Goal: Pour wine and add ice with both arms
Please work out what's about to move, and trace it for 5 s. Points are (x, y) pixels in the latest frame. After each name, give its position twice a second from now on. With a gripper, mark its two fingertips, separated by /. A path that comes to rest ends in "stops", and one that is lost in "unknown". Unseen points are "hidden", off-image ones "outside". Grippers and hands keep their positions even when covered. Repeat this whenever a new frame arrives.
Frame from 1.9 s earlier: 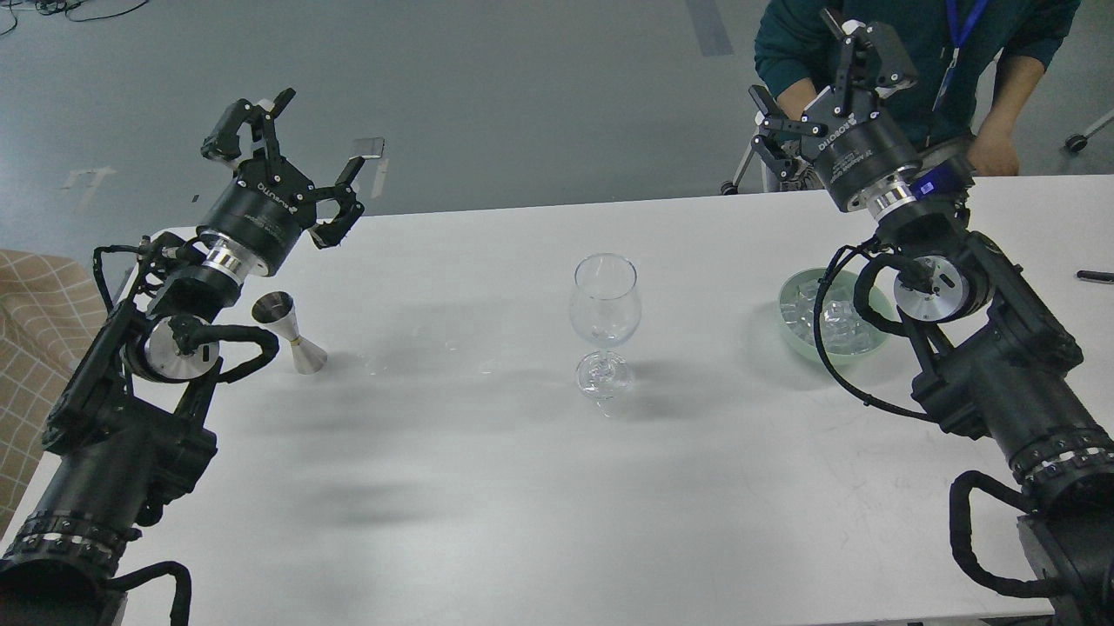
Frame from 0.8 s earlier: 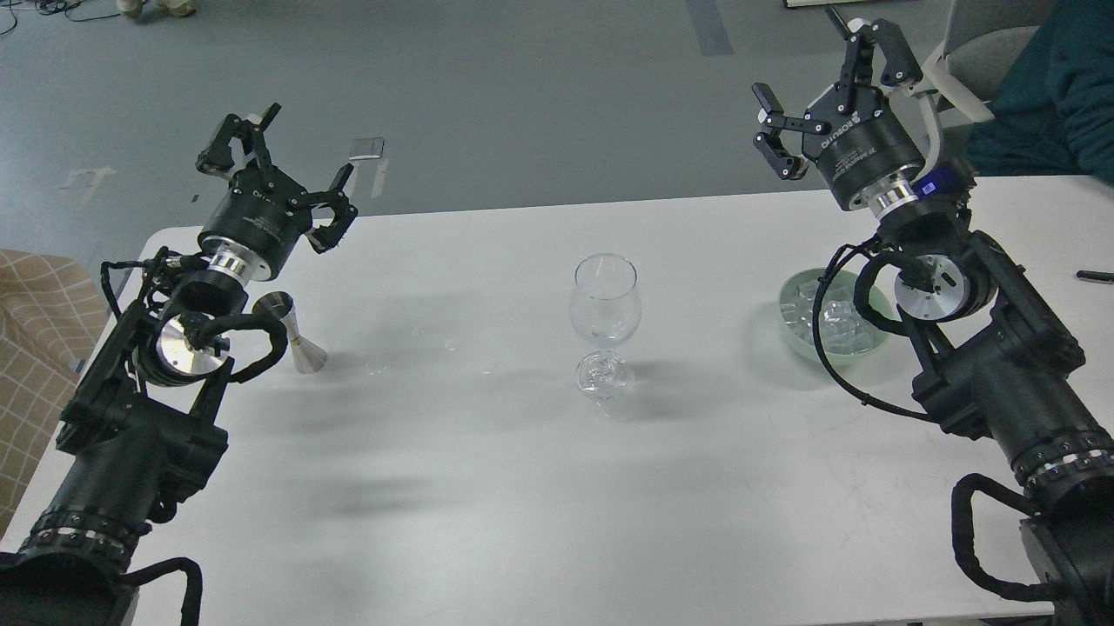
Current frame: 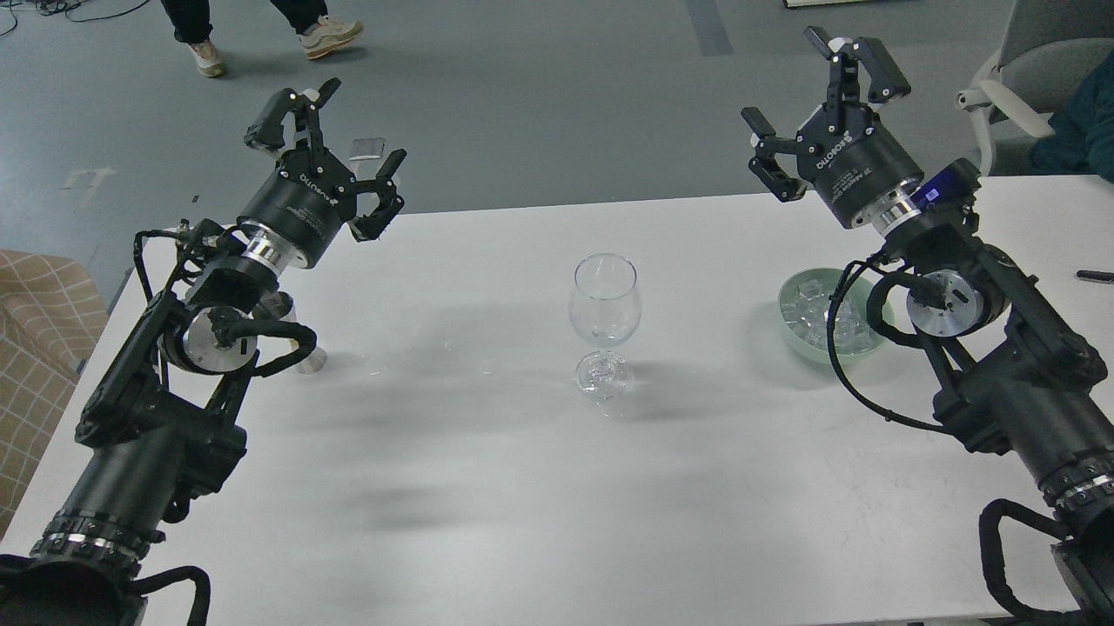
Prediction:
robot's left gripper: (336, 83)/(397, 147) (332, 85)/(393, 150) (324, 95)/(385, 159) (316, 76)/(380, 142) (313, 82)/(376, 146) (316, 87)/(379, 151) (316, 92)/(379, 156) (246, 102)/(321, 166) (150, 248)/(239, 291) (213, 341)/(290, 365) (230, 318)/(303, 338)

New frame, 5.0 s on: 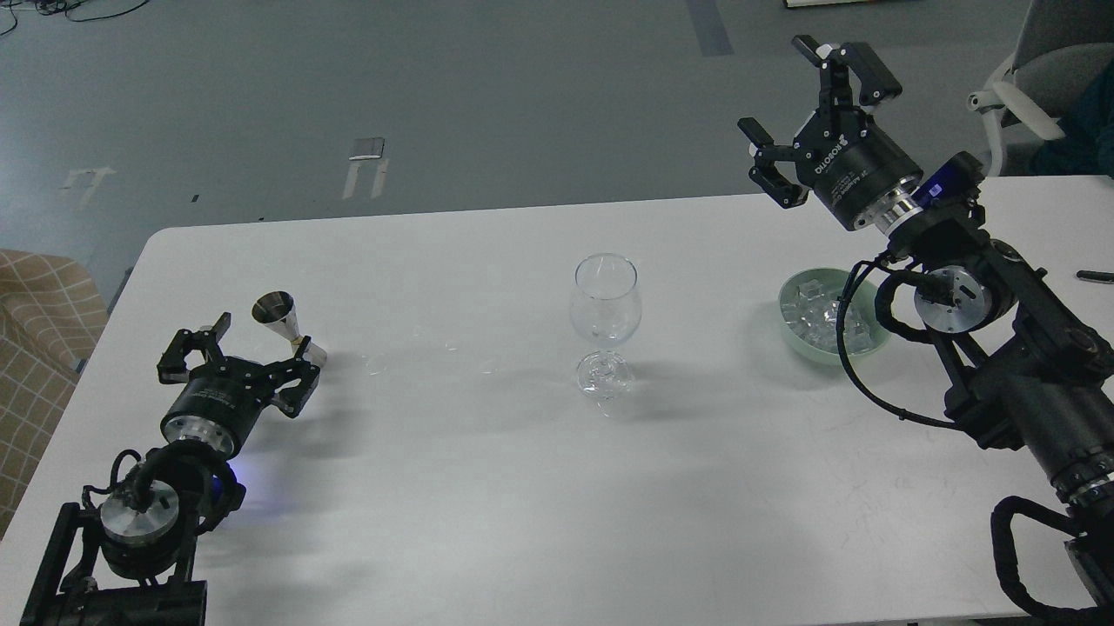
steel jigger: (291, 332) (291, 332) (289, 329) (285, 322) (283, 272) (330, 235) (414, 254) (505, 242) (533, 230) (538, 217) (538, 209)
robot's left gripper: (231, 318)/(304, 338) (247, 318)/(316, 338) (272, 309)/(311, 321) (293, 312)/(293, 312) (295, 275)/(295, 275) (337, 221)/(337, 221) (436, 253)/(436, 253) (514, 234)/(514, 234) (558, 231)/(558, 231) (541, 206)/(541, 206) (532, 198)/(532, 198)
robot's right gripper: (794, 44)/(743, 120) (791, 54)/(741, 128) (787, 57)/(740, 131) (784, 58)/(738, 133) (783, 60)/(737, 134) (782, 68)/(737, 141) (778, 85)/(735, 157) (762, 96)/(721, 167) (755, 103)/(715, 174) (745, 109)/(706, 179) (744, 113)/(705, 183)

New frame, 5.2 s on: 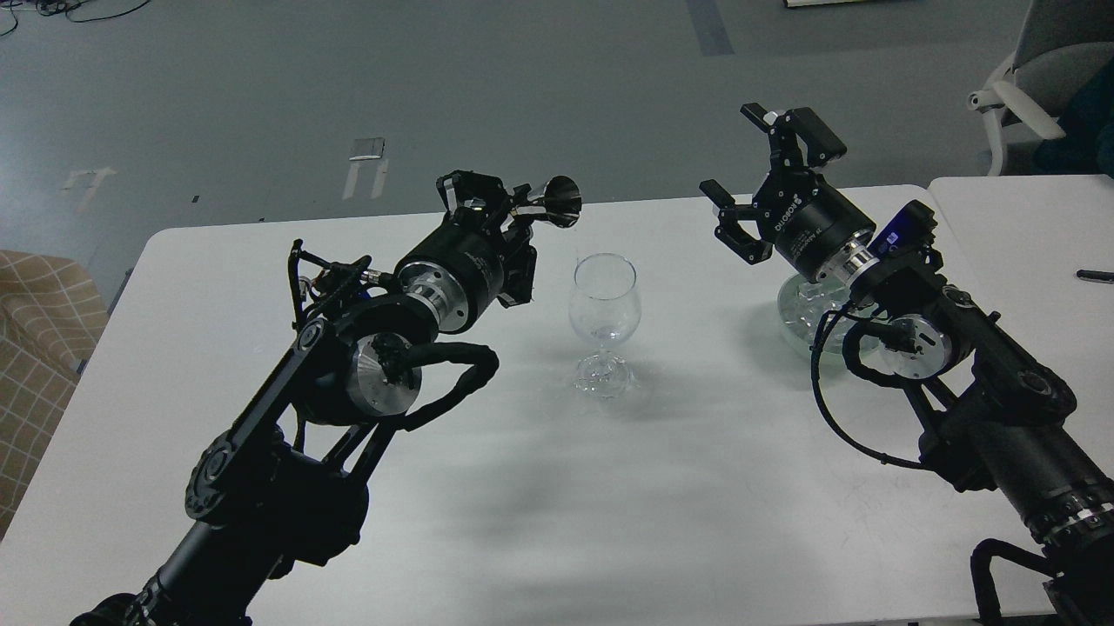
steel jigger: (534, 207) (557, 217) (554, 216) (548, 210) (545, 208) (498, 176) (373, 153) (294, 288) (293, 337) (296, 350) (303, 349)
robot's left gripper: (527, 195)/(527, 195) (551, 206)/(551, 206) (548, 200)/(548, 200) (544, 192)/(544, 192) (547, 189)/(547, 189) (530, 180)/(530, 180) (354, 128)/(354, 128) (299, 278)/(299, 278) (298, 331)/(301, 332) (296, 342)/(308, 346) (288, 338)/(316, 349)
robot's right gripper: (744, 113)/(705, 183) (743, 117)/(704, 187) (742, 123)/(704, 192) (743, 126)/(705, 195) (742, 127)/(704, 195) (739, 135)/(702, 203) (739, 135)/(702, 203) (741, 139)/(704, 207) (741, 145)/(705, 213) (736, 154)/(702, 221) (736, 158)/(702, 225)

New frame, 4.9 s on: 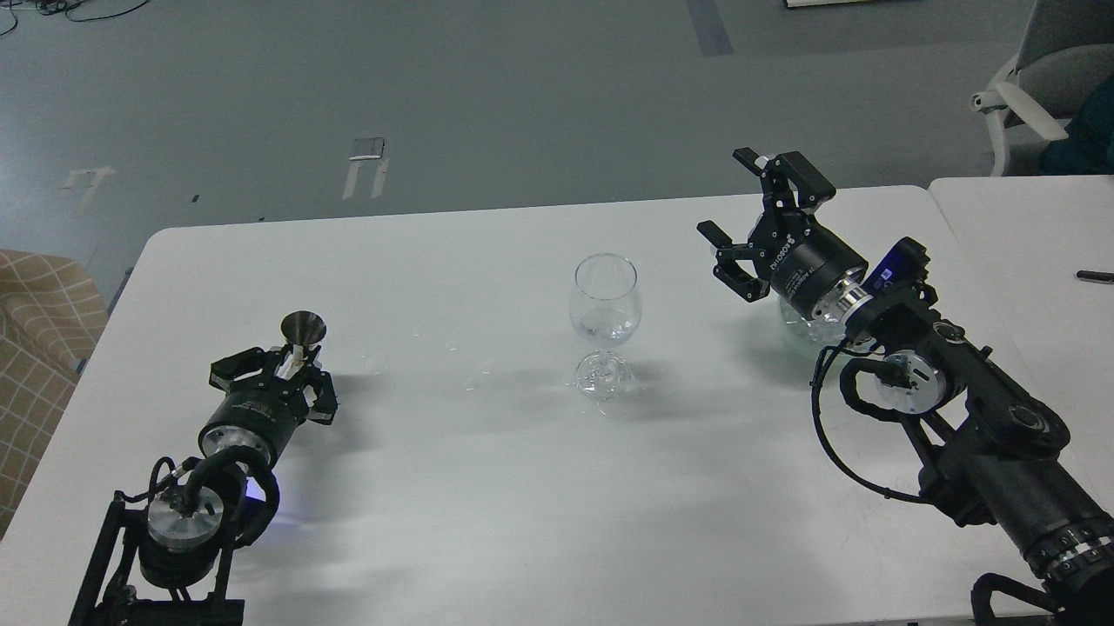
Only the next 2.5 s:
steel jigger: (298, 351) (331, 336) (339, 295) (336, 256) (330, 221) hidden
robot's left gripper: (290, 339)/(316, 348) (286, 339)/(314, 348) (264, 324)/(321, 342) (209, 221)/(288, 267) (175, 157)/(259, 212) (181, 133)/(266, 191)
robot's right gripper: (736, 157)/(702, 224) (736, 161)/(702, 227) (735, 163)/(701, 229) (755, 144)/(716, 210) (764, 106)/(720, 174) (799, 62)/(754, 134)

